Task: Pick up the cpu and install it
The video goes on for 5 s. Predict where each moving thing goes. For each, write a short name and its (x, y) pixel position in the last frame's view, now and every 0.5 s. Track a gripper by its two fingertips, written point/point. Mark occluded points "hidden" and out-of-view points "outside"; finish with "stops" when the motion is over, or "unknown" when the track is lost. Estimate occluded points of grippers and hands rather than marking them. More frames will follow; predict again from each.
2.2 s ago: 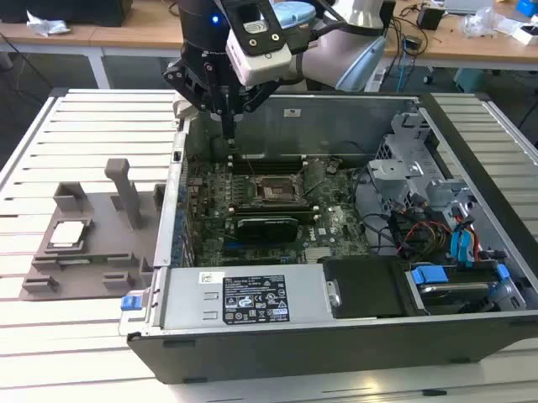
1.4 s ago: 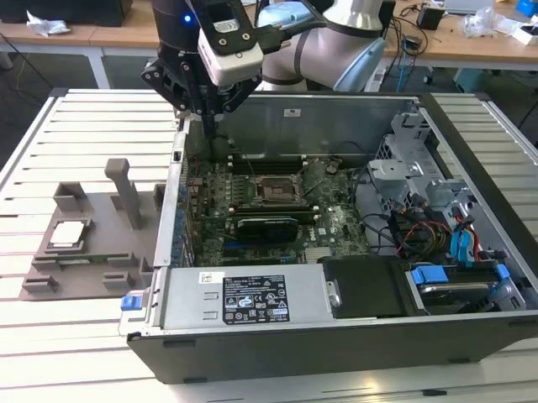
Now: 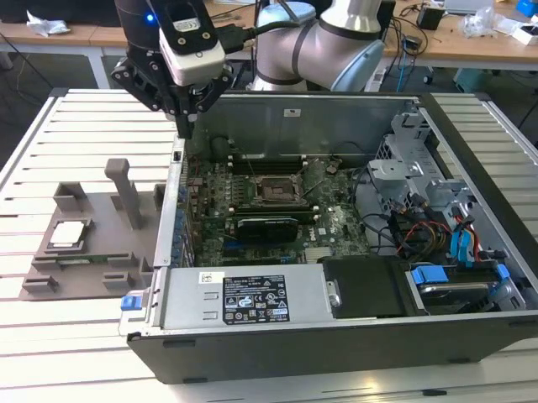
gripper: (188, 136)/(188, 136) (183, 136)/(183, 136) (176, 136)/(176, 136) (169, 136)/(168, 136) (159, 137)/(158, 137) (152, 137)/(151, 137) (143, 137)/(143, 137) (136, 137)/(135, 137) (129, 137)/(128, 137) (122, 137)/(122, 137) (114, 137)/(113, 137)

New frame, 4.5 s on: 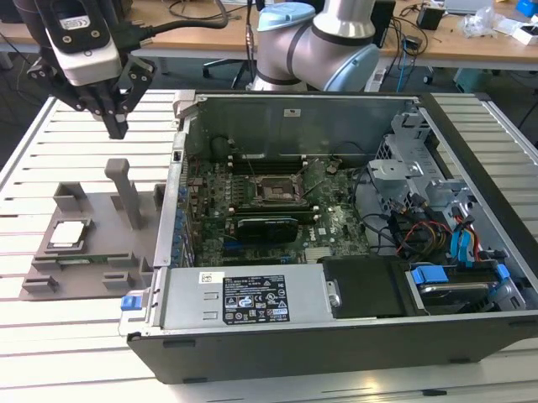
gripper: (122, 137)/(122, 137) (114, 137)/(113, 137) (106, 137)/(105, 137) (101, 137)/(100, 137) (95, 137)/(95, 137) (87, 137)/(87, 137) (79, 137)/(79, 137) (73, 137)/(72, 137) (66, 137)/(66, 137) (59, 137)/(58, 137) (54, 137)/(54, 137)

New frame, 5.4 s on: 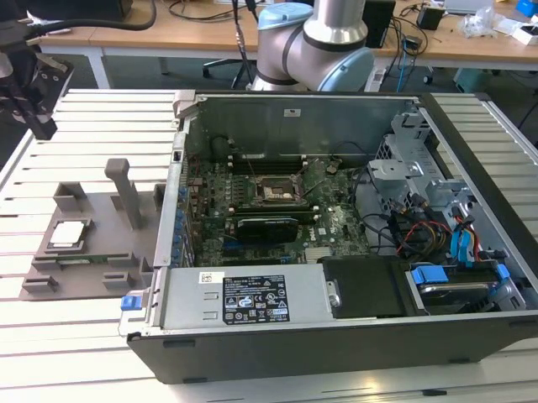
gripper: (49, 138)/(49, 138) (42, 138)/(42, 138) (34, 138)/(33, 138) (28, 138)/(27, 138) (23, 138)/(22, 138) (17, 138)/(17, 138) (12, 138)/(12, 138) (7, 138)/(7, 138) (2, 139)/(1, 139) outside outside

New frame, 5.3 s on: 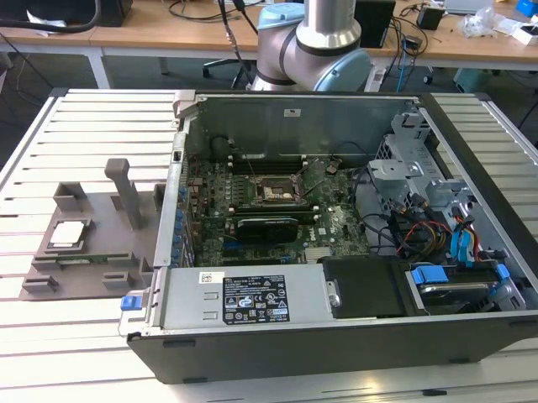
gripper: outside outside outside outside (6, 139)/outside (7, 139)/outside (7, 139)/outside (9, 140)/outside (12, 141)/outside (16, 142)/outside (18, 143)/outside

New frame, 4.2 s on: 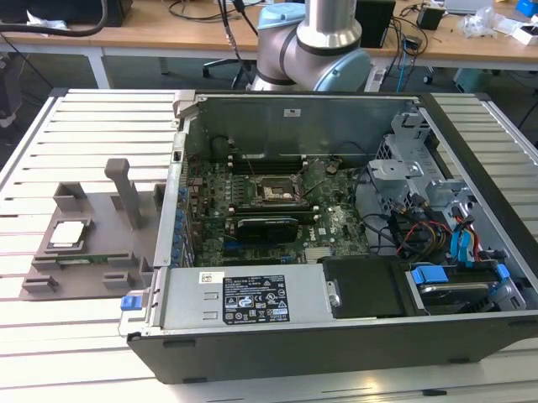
gripper: (14, 141)/outside (17, 142)/outside (19, 143)/outside (20, 144)/outside (21, 145)/outside (22, 147)/outside (24, 149)/outside (30, 155)/outside (33, 161)/(2, 160) (35, 163)/(4, 163) (37, 166)/(6, 166)

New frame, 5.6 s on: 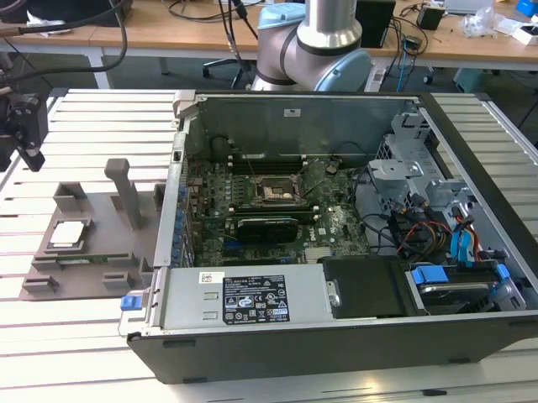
gripper: (39, 169)/(8, 169) (40, 171)/(10, 171) (42, 174)/(12, 174) (47, 181)/(18, 181) (52, 184)/(23, 185) (57, 188)/(28, 189) (59, 192)/(31, 192) (61, 194)/(32, 194) (63, 196)/(35, 197) (64, 198)/(36, 199) (65, 200)/(37, 201)

